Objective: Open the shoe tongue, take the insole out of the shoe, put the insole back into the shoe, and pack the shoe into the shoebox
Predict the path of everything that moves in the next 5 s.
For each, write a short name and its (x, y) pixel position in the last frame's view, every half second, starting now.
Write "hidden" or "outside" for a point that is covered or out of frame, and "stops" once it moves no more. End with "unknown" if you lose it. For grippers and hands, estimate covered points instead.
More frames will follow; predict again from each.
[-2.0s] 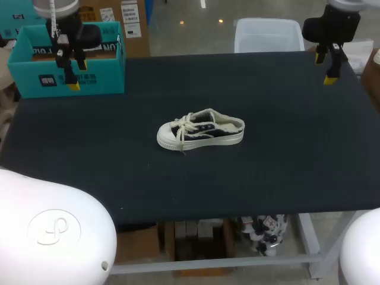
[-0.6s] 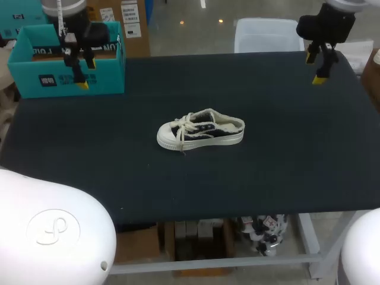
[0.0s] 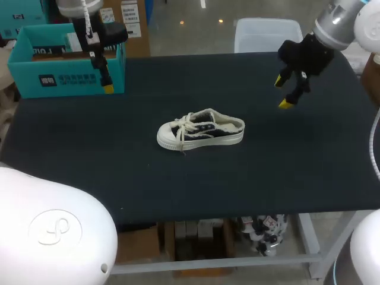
robot's left gripper: (108, 79) (115, 87) (118, 86) (143, 87) (156, 96) (163, 99) (169, 102) (172, 102) (187, 102) (201, 109) (208, 113)
robot's right gripper: (282, 93) (268, 103) (267, 103) (257, 110) (248, 119) (241, 126) (236, 131) stops

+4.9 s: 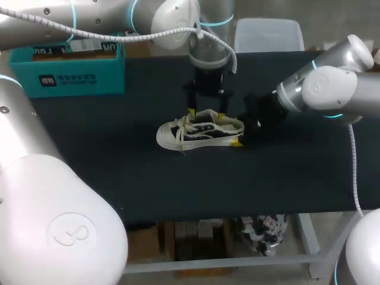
robot's left gripper: (207, 112) (210, 118) (207, 119) (194, 115) (171, 111) (172, 109) (191, 95) (199, 97) (203, 100) (208, 104) (210, 114)

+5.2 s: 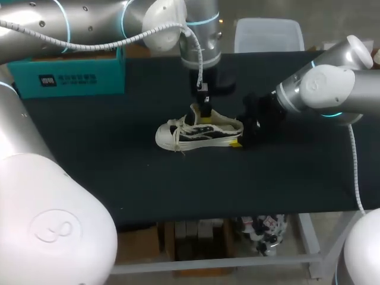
robot's left gripper: (208, 118) (209, 127) (207, 135) (207, 139) (208, 139) (207, 138) (206, 136) (205, 132) (206, 130) (207, 126) (208, 126)

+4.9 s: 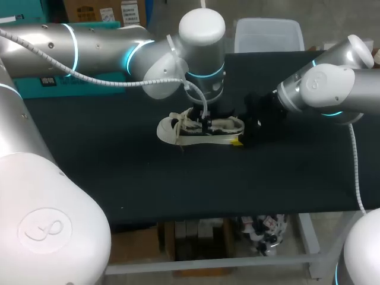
blue and white insole: (203, 129) (204, 128) (205, 125) (210, 118) (216, 110) (221, 101) (214, 96) (192, 94) (170, 92) (147, 95) (124, 105)
robot's left gripper: (207, 126) (210, 125) (213, 116) (214, 109) (218, 100) (220, 92) (218, 85) (203, 74) (173, 77) (136, 88) (118, 99)
robot's right gripper: (235, 133) (236, 133) (236, 133) (235, 134) (235, 134) (236, 134) (245, 127) (243, 99) (227, 89) (214, 94) (210, 101)

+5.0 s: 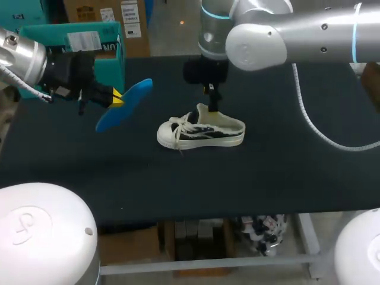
black and white canvas shoe: (201, 129) (201, 129) (202, 125) (205, 121) (202, 121) (203, 127) stops
blue and white insole: (124, 105) (120, 109) (123, 112) (140, 100) (153, 92) (163, 91) (172, 92) (177, 107) (188, 128) (194, 134) (197, 139)
robot's left gripper: (118, 99) (114, 103) (119, 106) (135, 94) (148, 83) (159, 80) (166, 84) (166, 98) (178, 121) (182, 125) (188, 135)
robot's right gripper: (210, 101) (208, 107) (210, 106) (218, 104) (212, 104) (215, 115) (219, 115) (233, 109) (239, 107) (246, 109) (245, 109)

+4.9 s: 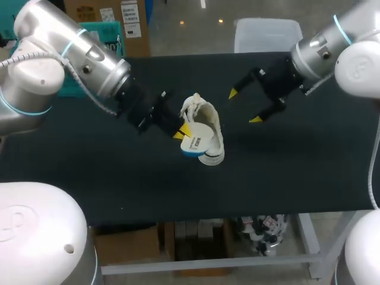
blue and white insole: (197, 138) (199, 142) (198, 141) (201, 140) (203, 140) (202, 138) (202, 138) (202, 141) (203, 142) (204, 138) (205, 137)
robot's left gripper: (187, 133) (189, 138) (186, 137) (191, 137) (192, 136) (192, 137) (187, 135) (190, 138) (192, 133) (197, 130) (196, 130)
robot's right gripper: (244, 108) (246, 117) (233, 121) (223, 129) (220, 134) (216, 135) (214, 134) (214, 135) (213, 135) (216, 135) (214, 132)

